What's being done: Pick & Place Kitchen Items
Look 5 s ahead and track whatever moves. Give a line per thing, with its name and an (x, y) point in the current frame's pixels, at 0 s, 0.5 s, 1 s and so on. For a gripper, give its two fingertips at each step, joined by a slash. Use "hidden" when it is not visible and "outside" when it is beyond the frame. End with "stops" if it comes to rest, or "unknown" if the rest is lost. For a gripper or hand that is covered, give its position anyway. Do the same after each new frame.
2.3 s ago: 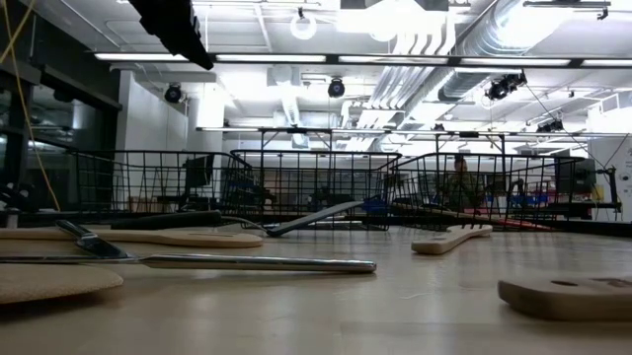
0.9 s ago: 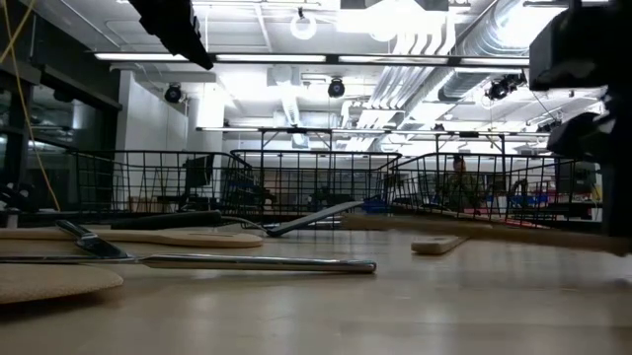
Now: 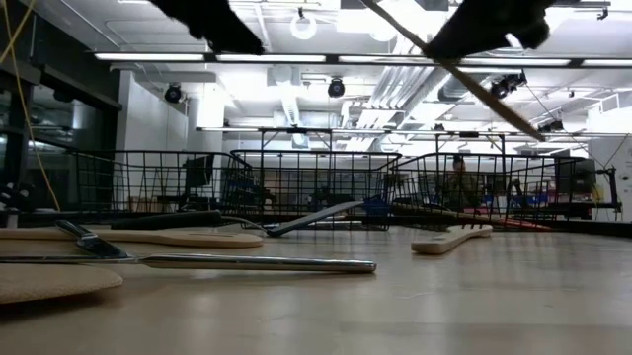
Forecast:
wooden spatula: (450, 67) (376, 65) (317, 65) (298, 82) (295, 81) (294, 83) (294, 86) (294, 85) (294, 85) (282, 79) (251, 85)
robot's left gripper: (265, 51)/(263, 44) (270, 36)/(264, 21) (283, 33)/(276, 18) (281, 27)/(273, 11) (282, 29)/(274, 12) (284, 24)/(275, 4) (287, 27)/outside (284, 21)/(281, 11) (285, 25)/(282, 16) (272, 31)/(271, 22) (232, 46)/(235, 38)
robot's right gripper: (428, 54)/(432, 57) (357, 38)/(361, 42) (303, 47)/(308, 52) (293, 70)/(298, 74) (290, 64)/(295, 69) (289, 64)/(293, 69) (289, 70)/(294, 74) (289, 74)/(294, 78) (286, 71)/(298, 84) (305, 50)/(321, 67) (328, 57)/(342, 69)

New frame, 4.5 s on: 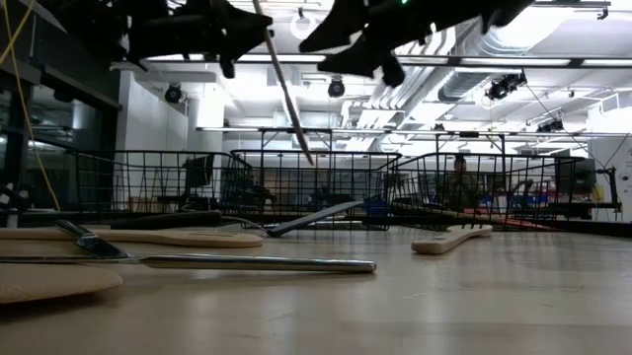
wooden spatula: (282, 79) (251, 85) (219, 92) (200, 109) (185, 122) (177, 132) (169, 142) (166, 147) (166, 154) (170, 162) (173, 170)
robot's left gripper: (272, 31)/(271, 22) (232, 46)/(235, 38) (203, 59)/(208, 53) (186, 72)/(192, 67) (175, 78)/(182, 75) (176, 93)/(182, 93) (183, 110)/(188, 112) (183, 115)/(187, 119) (184, 123)/(189, 127) (186, 134)/(194, 141) (182, 135)/(193, 143)
robot's right gripper: (305, 50)/(321, 67) (328, 57)/(342, 69) (332, 66)/(345, 77) (334, 72)/(348, 82) (335, 74)/(349, 84) (336, 78)/(350, 87) (336, 79)/(350, 88) (329, 106)/(344, 114) stops

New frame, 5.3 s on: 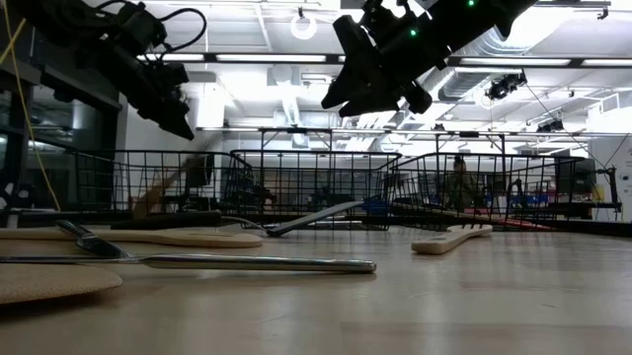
wooden spatula: (173, 178) (178, 188) (180, 197) stops
black-handled turner: (237, 220) (237, 220) (237, 220) (237, 220) (237, 220) (237, 220) (237, 220) (237, 220) (248, 213) (258, 207) (291, 172)
robot's left gripper: (178, 131)/(190, 138) (182, 126)/(197, 129) (200, 116)/(211, 108) (210, 107)/(214, 93) (221, 102)/(218, 88) (211, 144)/(200, 139) (193, 190)/(177, 189) (170, 217)/(154, 222) (159, 229)/(152, 230) (168, 223)/(161, 224) (222, 183)/(216, 183)
robot's right gripper: (328, 103)/(343, 112) (329, 104)/(343, 112) (329, 105)/(344, 113) (325, 106)/(339, 115) (326, 102)/(340, 112) (327, 101)/(340, 111) (327, 98)/(340, 107) (327, 98)/(340, 108) (327, 98)/(340, 108) (334, 84)/(346, 95) (342, 67)/(351, 79)

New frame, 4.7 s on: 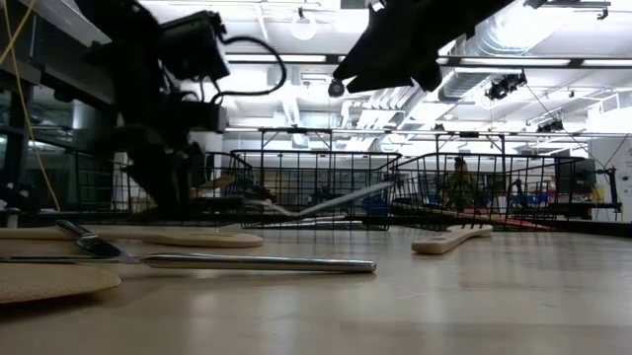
black-handled turner: (263, 204) (310, 150) (342, 91) (361, 46) (366, 37) (365, 47) (364, 59) (380, 73) (389, 75) stops
robot's left gripper: (189, 209)/(183, 210) (240, 165)/(236, 164) (279, 124)/(278, 125) (311, 84)/(313, 82) (318, 71)/(322, 69) (318, 84)/(321, 83) (304, 94)/(305, 96) (308, 97)/(306, 100) (314, 98)/(313, 100) stops
robot's right gripper: (340, 75)/(351, 87) (354, 32)/(360, 51) (409, 6)/(411, 31) (392, 25)/(401, 44) (381, 46)/(395, 61) (345, 51)/(362, 67) outside outside (346, 50)/(349, 47) (341, 95)/(345, 84) (339, 94)/(342, 88)

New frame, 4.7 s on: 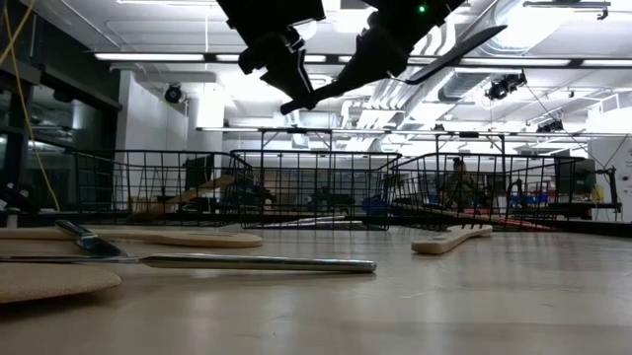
black-handled turner: (390, 77) (391, 77) (392, 77) (420, 90) (448, 103) (476, 116) (474, 142) (471, 165) (471, 178) (474, 205) (474, 205)
robot's left gripper: (315, 97)/(314, 100) (314, 98)/(313, 100) (315, 97)/(313, 100) (295, 101)/(290, 111) (275, 110)/(274, 113) (255, 104)/(255, 104) (252, 105)/(252, 102) (254, 105)/(254, 101) (255, 103)/(255, 100) (254, 105)/(254, 101) (250, 108)/(250, 105)
robot's right gripper: (338, 88)/(343, 79) (339, 92)/(341, 88) (339, 93)/(341, 90) (379, 112)/(382, 109) (433, 92)/(437, 88) (431, 124)/(437, 122) (431, 151)/(434, 149) (430, 169)/(433, 167) (432, 174)/(436, 171) (429, 171)/(435, 167) (425, 152)/(433, 147)

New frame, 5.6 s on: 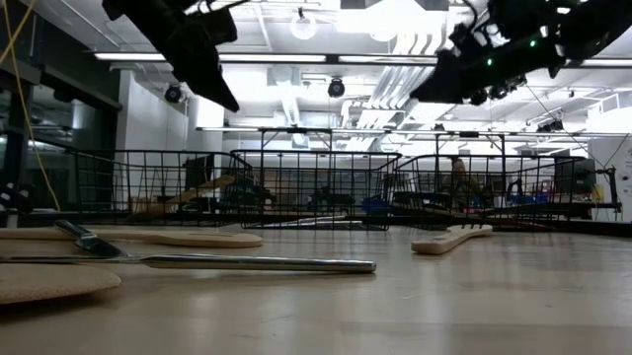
shiny metal fork: (91, 241) (91, 241) (91, 241) (91, 241) (91, 241) (91, 241) (91, 241) (90, 241) (85, 242) (65, 246) (67, 246)
robot's left gripper: (238, 107)/(238, 104) (216, 105)/(215, 101) (191, 116)/(189, 113) (175, 120)/(172, 116) (130, 134)/(123, 124) (100, 141)/(79, 130) (106, 172)/(60, 167) (102, 206)/(41, 208) (87, 236)/(44, 239) (64, 239)/(55, 239) (57, 239)/(49, 240)
robot's right gripper: (411, 95)/(419, 99) (408, 70)/(410, 78) (412, 46)/(413, 56) (423, 31)/(422, 44) (426, 28)/(425, 41) (426, 32)/(425, 45) (427, 34)/(426, 47) stops

